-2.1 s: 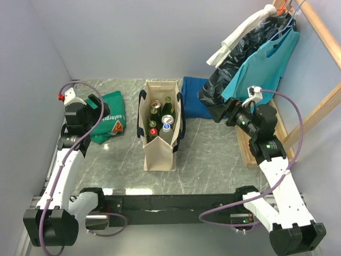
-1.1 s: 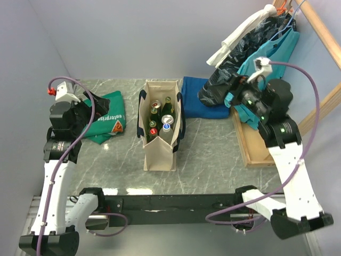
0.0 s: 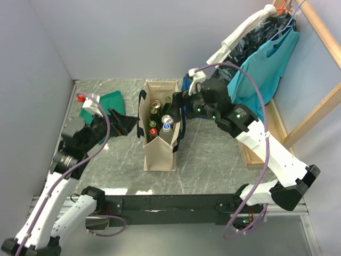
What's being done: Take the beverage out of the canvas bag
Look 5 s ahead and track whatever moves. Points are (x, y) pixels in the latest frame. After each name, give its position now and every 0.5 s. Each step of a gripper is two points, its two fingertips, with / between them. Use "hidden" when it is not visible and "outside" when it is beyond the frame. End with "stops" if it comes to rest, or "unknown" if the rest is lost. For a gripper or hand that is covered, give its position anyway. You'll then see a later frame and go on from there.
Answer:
robot's left gripper: (126, 117)/(138, 117) (126, 134)/(139, 134) (125, 138)/(137, 137) (121, 140)/(134, 136) (117, 101)/(137, 96) (132, 128)/(153, 127) (132, 141)/(151, 138) (121, 141)/(139, 136) (130, 142)/(142, 140) (140, 144)/(146, 143) (138, 148)/(142, 147)
robot's right gripper: (167, 112)/(185, 105) (160, 129)/(176, 119) (159, 131)/(177, 121) (160, 128)/(179, 119) (166, 123)/(186, 114) (171, 118)/(192, 110) (168, 119)/(189, 111) (165, 120)/(185, 112) (162, 124)/(180, 115) (155, 135)/(169, 125) (149, 134)/(163, 124)

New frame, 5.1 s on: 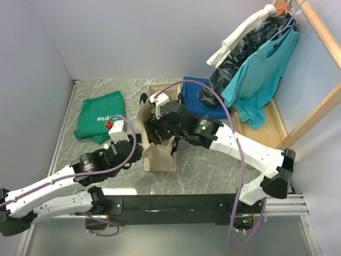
robot's right gripper: (149, 135)/(163, 125) (149, 137)/(162, 127) (147, 136)/(159, 127) (149, 135)/(156, 130) stops

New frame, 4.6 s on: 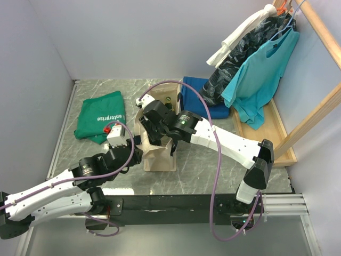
cola bottle with red cap: hidden hidden (156, 139) (156, 137) (156, 132) (157, 125) (161, 119) (166, 114) (170, 106) (180, 97) (205, 89)
clear bottle with blue cap: hidden hidden (166, 135) (166, 135) (167, 135) (167, 133) (171, 130) (173, 129) (170, 131) (166, 135) (166, 135)
robot's left gripper: (134, 152)/(142, 151) (133, 152)/(141, 151) (131, 149)/(141, 148) (129, 144)/(139, 143) (129, 132)/(139, 131) (121, 115)/(139, 113) (116, 105)/(134, 102) (115, 98)/(133, 95) stops
robot's right gripper: (150, 133)/(155, 129) (150, 134)/(155, 129) (152, 134)/(157, 130) (151, 132)/(157, 127) (152, 131)/(158, 126) (152, 111)/(158, 106) (156, 106)/(162, 101) (162, 92)/(169, 88) (161, 88)/(168, 83) (173, 75)/(181, 71) (202, 62)/(211, 59)

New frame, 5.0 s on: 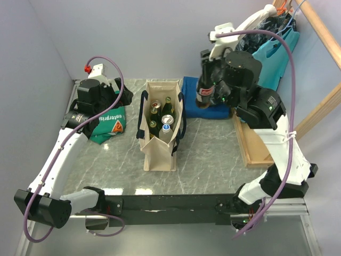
cola bottle with red cap: (205, 89) (204, 103) (199, 106) (195, 108) (193, 110) (192, 112) stops
robot's right gripper: (202, 62)/(211, 59) (203, 80)/(211, 78) (201, 85)/(207, 84) (194, 88)/(201, 87) (192, 94)/(198, 93) (192, 95)/(198, 94) (189, 95)/(195, 94) (188, 95)/(194, 94) (189, 96)/(195, 94) (188, 94)/(196, 92) (188, 93)/(197, 91)

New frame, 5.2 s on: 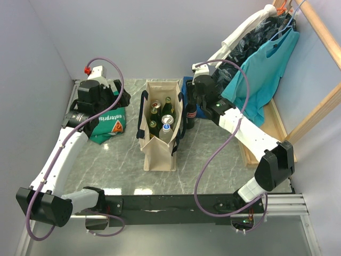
robot's left gripper: (112, 99)/(130, 96) (112, 101)/(130, 98) (112, 102)/(130, 98) (125, 105)/(141, 105) (132, 110)/(146, 113) (131, 114)/(145, 116) stops
robot's right gripper: (188, 92)/(198, 91) (185, 90)/(204, 87) (177, 83)/(196, 80) (160, 101)/(173, 92) (154, 113)/(168, 103) (154, 123)/(166, 114) (156, 145)/(167, 134) (157, 123)/(172, 113) (158, 126)/(172, 117) (161, 132)/(175, 123) (160, 134)/(174, 125)

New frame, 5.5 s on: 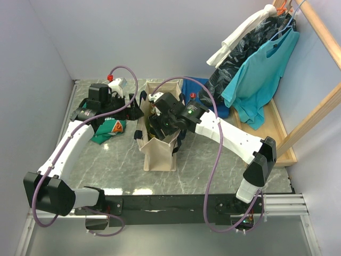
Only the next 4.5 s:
robot's right gripper: (159, 135)/(171, 127) (159, 136)/(170, 129) (163, 134)/(168, 130) (162, 133)/(168, 129) (161, 130)/(167, 126) (163, 127)/(169, 123) (164, 122)/(170, 118) (164, 131)/(170, 127) (164, 132)/(169, 129) (159, 129)/(170, 123)

